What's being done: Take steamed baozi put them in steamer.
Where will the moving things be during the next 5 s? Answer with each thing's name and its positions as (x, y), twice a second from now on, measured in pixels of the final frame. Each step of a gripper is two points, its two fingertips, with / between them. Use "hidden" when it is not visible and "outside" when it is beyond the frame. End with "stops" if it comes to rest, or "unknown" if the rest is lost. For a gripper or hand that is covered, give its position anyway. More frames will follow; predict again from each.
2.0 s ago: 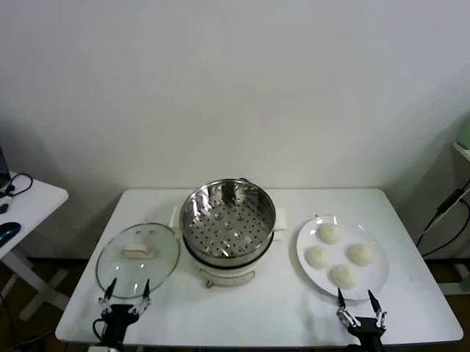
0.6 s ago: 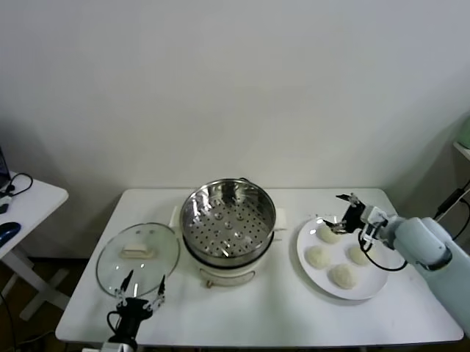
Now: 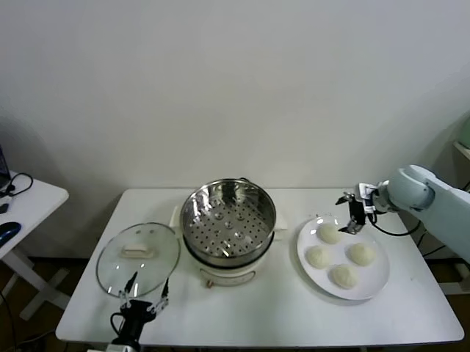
white baozi: (329, 233) (329, 233) (329, 233) (328, 233) (327, 232) (320, 224) (303, 208) (287, 192) (257, 190) (237, 196) (232, 201)
robot's left gripper: (135, 275)/(165, 279) (132, 276)/(162, 281) (131, 278)/(161, 283) (132, 278)/(161, 284) (131, 278)/(161, 284) (131, 278)/(160, 284) (129, 277)/(159, 283) (127, 276)/(157, 282) (123, 275)/(153, 281) stops
robot's right gripper: (338, 209)/(340, 235) (335, 220)/(339, 245) (331, 220)/(334, 244) (329, 222)/(332, 245) (328, 223)/(331, 243) (330, 220)/(333, 238) (322, 194)/(328, 213) (278, 180)/(293, 197) (236, 189)/(255, 199) (225, 197)/(244, 203) (222, 200)/(239, 206)

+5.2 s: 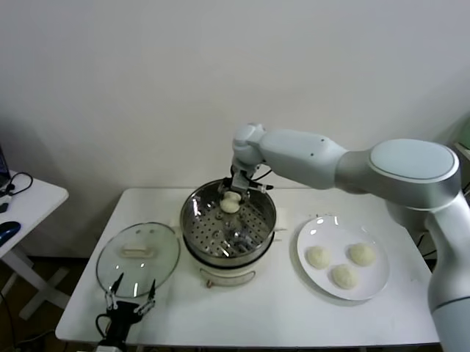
white baozi: (318, 257) (318, 257) (318, 257) (318, 257) (318, 257) (318, 257) (318, 256) (317, 256) (318, 253) (323, 234) (298, 200)
robot's right gripper: (219, 202)/(237, 208) (219, 194)/(244, 204) (273, 179)/(290, 202) (315, 212)/(326, 239) (322, 237)/(329, 263) (319, 244)/(325, 270) (317, 245)/(322, 266) (316, 245)/(320, 265) (318, 244)/(322, 261) (325, 222)/(330, 240) (298, 183)/(303, 202)

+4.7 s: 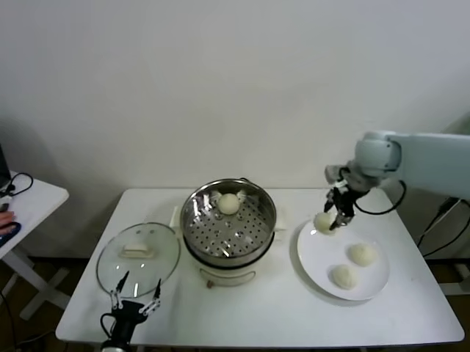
white baozi: (325, 223) (281, 186) (223, 201) (210, 216) (208, 218) (206, 221) stops
robot's right gripper: (322, 205)/(328, 223) (271, 176)/(275, 196) (222, 196)/(225, 215) (209, 208)/(212, 226) (205, 209)/(208, 229) (226, 200)/(232, 226) (314, 217)/(325, 244) (342, 250)/(352, 277) (341, 260)/(350, 287) (341, 263)/(349, 291) (341, 267)/(347, 287)

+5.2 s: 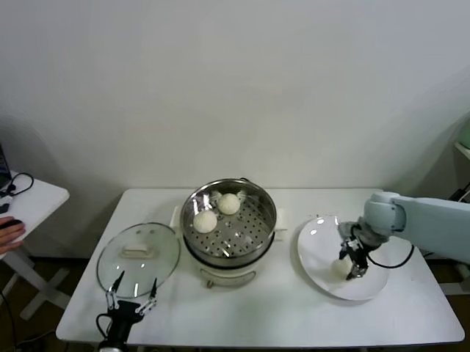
white baozi: (342, 268) (320, 212) (259, 207) (235, 244) (230, 244) stops
robot's right gripper: (339, 258)/(347, 278) (316, 199)/(329, 219) (243, 207)/(262, 220) (224, 242)/(244, 250) (221, 241)/(240, 247) (221, 228)/(249, 239) (291, 193)/(311, 216) (349, 214)/(362, 239) (360, 232)/(371, 257) (362, 241)/(371, 266) (359, 244)/(367, 265)

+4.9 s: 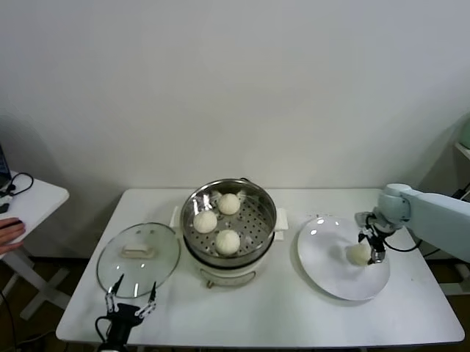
white baozi: (360, 254) (361, 251) (340, 209) (293, 192) (272, 202) (258, 216) (251, 222) stops
robot's left gripper: (122, 277)/(153, 283) (121, 276)/(152, 282) (122, 273)/(153, 279) (123, 273)/(154, 280) (121, 273)/(152, 280) (118, 273)/(149, 279) (115, 272)/(146, 278) (112, 269)/(144, 275) (114, 266)/(146, 272) (118, 264)/(151, 269) (113, 259)/(146, 264)
robot's right gripper: (359, 243)/(368, 266) (360, 244)/(366, 260) (339, 202)/(346, 219) (289, 182)/(296, 200) (258, 200)/(264, 217) (252, 214)/(258, 231) (248, 209)/(257, 234) (252, 187)/(256, 215) (262, 154)/(249, 181) (303, 162)/(278, 179) (334, 229)/(308, 236)

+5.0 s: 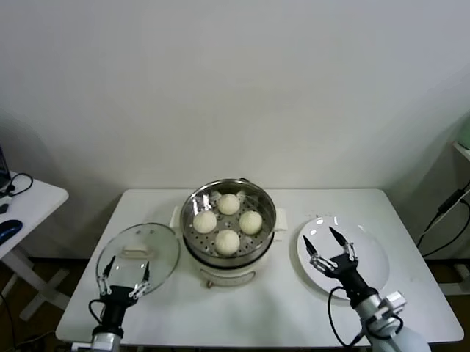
glass lid with cream handle: (138, 260) (138, 260) (138, 260) (138, 260) (138, 260) (138, 260) (138, 260) (136, 260) (130, 257) (117, 247) (109, 233)
robot's left gripper: (113, 259)/(146, 264) (98, 252)/(129, 260) (112, 253)/(130, 265) (121, 247)/(133, 260) (124, 239)/(134, 254) (126, 235)/(134, 250) (126, 234)/(133, 248) (129, 239)/(131, 244) (123, 239)/(124, 240) (106, 230)/(107, 232) (98, 209)/(99, 211)
robot's right gripper: (334, 229)/(308, 236) (355, 254)/(328, 255) (356, 270)/(329, 269) (348, 281)/(322, 280) (344, 284)/(318, 284) (343, 284)/(317, 284) (341, 286)/(314, 285) (341, 286)/(314, 285) (341, 285)/(314, 284) (340, 289)/(313, 289) (336, 296)/(309, 296)

